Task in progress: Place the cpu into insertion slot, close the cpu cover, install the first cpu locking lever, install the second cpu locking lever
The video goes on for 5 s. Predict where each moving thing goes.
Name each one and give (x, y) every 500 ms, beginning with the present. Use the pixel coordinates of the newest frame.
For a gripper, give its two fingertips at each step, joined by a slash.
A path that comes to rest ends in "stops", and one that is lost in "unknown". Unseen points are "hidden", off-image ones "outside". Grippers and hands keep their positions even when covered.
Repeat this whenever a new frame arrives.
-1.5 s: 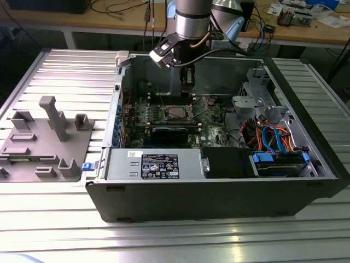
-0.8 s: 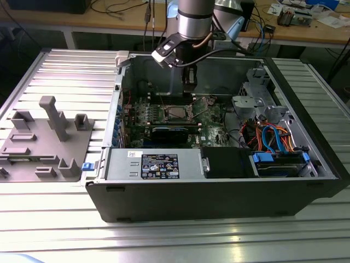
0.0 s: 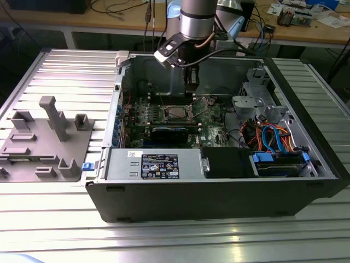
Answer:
gripper: (188, 97)/(188, 97) (189, 97)/(189, 97) (189, 97)/(189, 97) (191, 97)/(191, 97) (191, 97)/(191, 97) (192, 97)/(192, 97) (193, 97)/(193, 97) (194, 97)/(193, 97) stops

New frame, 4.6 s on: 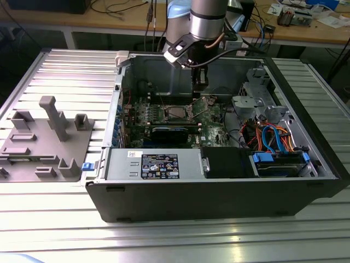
gripper: (195, 97)/(195, 97) (196, 97)/(196, 97) (196, 97)/(196, 97) (196, 97)/(196, 97) (197, 97)/(197, 97) (209, 99)/(209, 99) (211, 100)/(211, 100) stops

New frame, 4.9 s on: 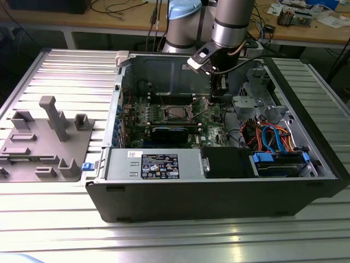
gripper: (213, 102)/(213, 102) (212, 104)/(212, 104) (211, 104)/(211, 104) (211, 104)/(211, 104) (211, 104)/(211, 104) (210, 104)/(210, 104) (209, 104)/(209, 104) (209, 104)/(209, 104) stops

